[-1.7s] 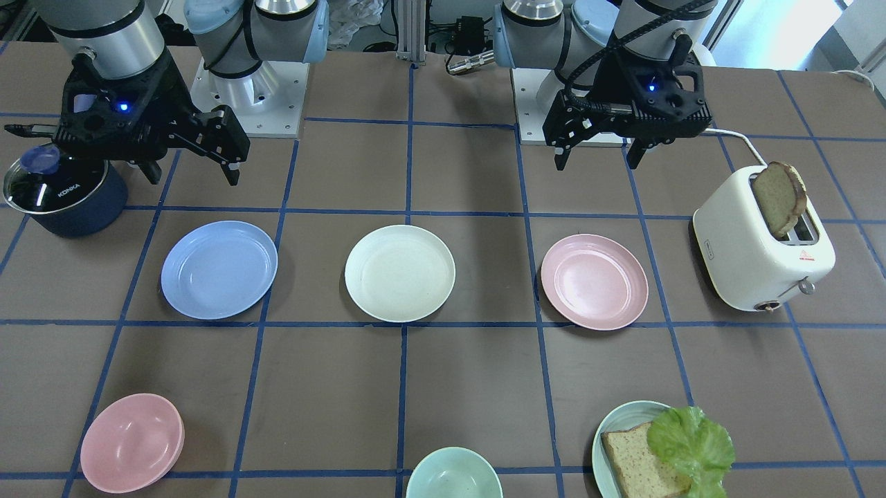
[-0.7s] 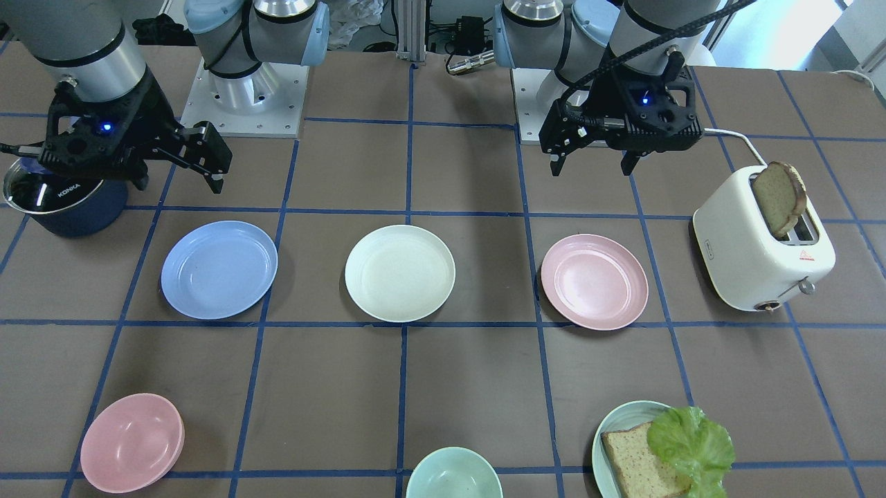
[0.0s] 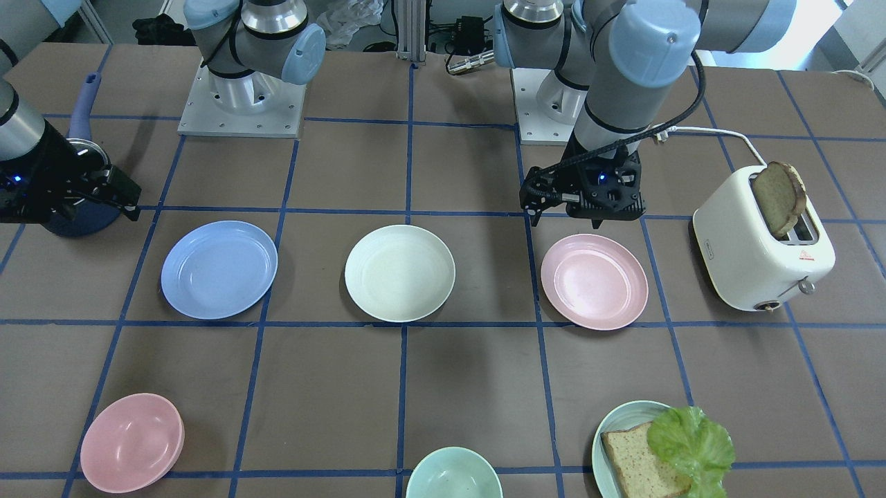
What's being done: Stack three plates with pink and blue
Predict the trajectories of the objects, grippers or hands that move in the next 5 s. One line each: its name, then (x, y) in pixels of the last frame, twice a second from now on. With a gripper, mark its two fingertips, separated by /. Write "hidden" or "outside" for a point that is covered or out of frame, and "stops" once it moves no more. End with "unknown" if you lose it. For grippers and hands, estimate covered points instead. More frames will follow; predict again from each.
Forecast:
blue plate: (219, 270) (219, 270) (219, 270) (220, 270) (221, 270) (220, 270) (210, 268) (201, 266) stops
pink plate: (594, 281) (594, 281) (594, 281) (594, 281) (594, 281) (594, 281) (591, 283) (589, 284) (562, 287) (517, 288) (482, 272)
robot's left gripper: (585, 234)/(531, 232) (566, 261)/(525, 257) (556, 270)/(526, 267) (561, 278)/(536, 276) (556, 280)/(533, 278) (549, 280)/(531, 278) (543, 279)/(539, 278) (542, 273)/(540, 273) (516, 272)/(514, 271) (464, 265)/(462, 264) (419, 249)/(417, 248)
robot's right gripper: (135, 226)/(78, 226) (166, 253)/(117, 254) (186, 262)/(145, 265) (190, 266)/(155, 268) (180, 267)/(176, 268) (171, 261)/(168, 261) (148, 260)/(145, 260) stops

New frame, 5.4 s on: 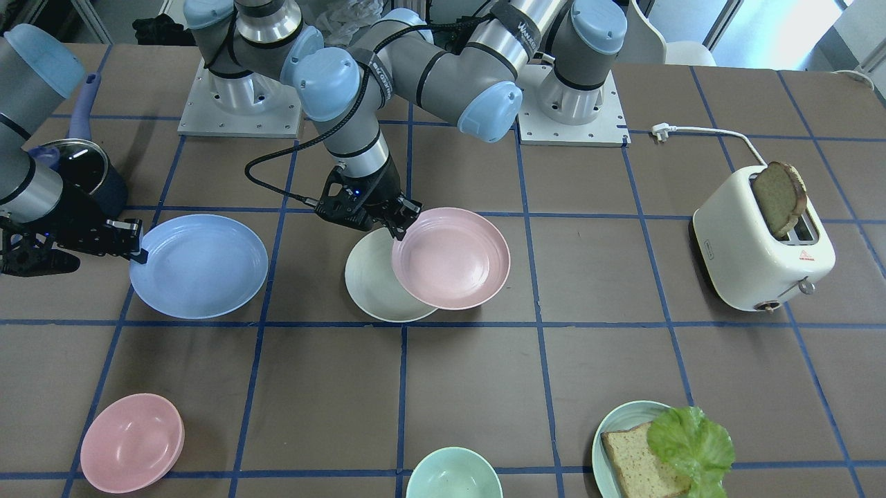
blue plate: (199, 266) (199, 266) (199, 266) (200, 266) (200, 266) (201, 266) (203, 265) (213, 264) (243, 265) (273, 266) (308, 267)
pink plate: (451, 259) (434, 258) (416, 257) (408, 259) (403, 261) (399, 264) stops
robot's left gripper: (398, 235)/(396, 235) (376, 237)/(374, 237) (364, 244)/(362, 244) (350, 251)/(349, 251) (351, 250)/(349, 250) (353, 252)/(350, 252) (364, 250)/(339, 248) (371, 237)/(331, 234) (419, 237)/(366, 231) (498, 243)/(435, 234) (563, 232)/(493, 223)
robot's right gripper: (146, 259)/(143, 259) (147, 258)/(144, 258) (147, 259)/(144, 259) (147, 258)/(145, 259) (148, 259)/(146, 259) (148, 259)/(146, 259) (148, 259)/(145, 259) (162, 256)/(159, 257) (201, 254)/(198, 254) (219, 253)/(217, 253) (265, 254)/(263, 254)

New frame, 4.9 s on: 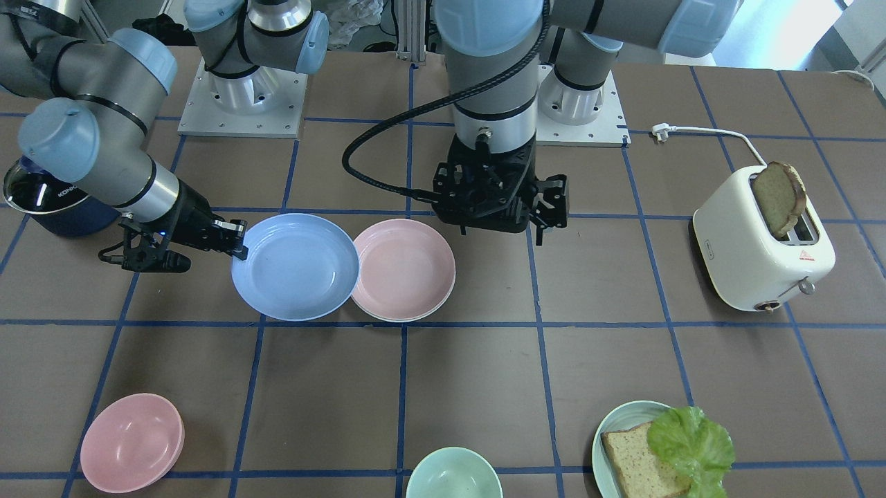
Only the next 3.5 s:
blue plate: (295, 267) (341, 266) (386, 264) (393, 269) (398, 272) stops
robot's left gripper: (544, 237)/(476, 228) (611, 212)/(536, 206) (643, 198)/(568, 189) (644, 191)/(572, 178) (644, 179)/(574, 167) (650, 178)/(580, 167) (651, 177)/(580, 170) (651, 178)/(582, 176)
robot's right gripper: (250, 254)/(248, 254) (307, 249)/(304, 249) (337, 249)/(335, 249) (348, 252)/(345, 252) (355, 264)/(336, 264) (334, 279)/(282, 280) (247, 255)/(179, 258) (225, 175)/(149, 177)

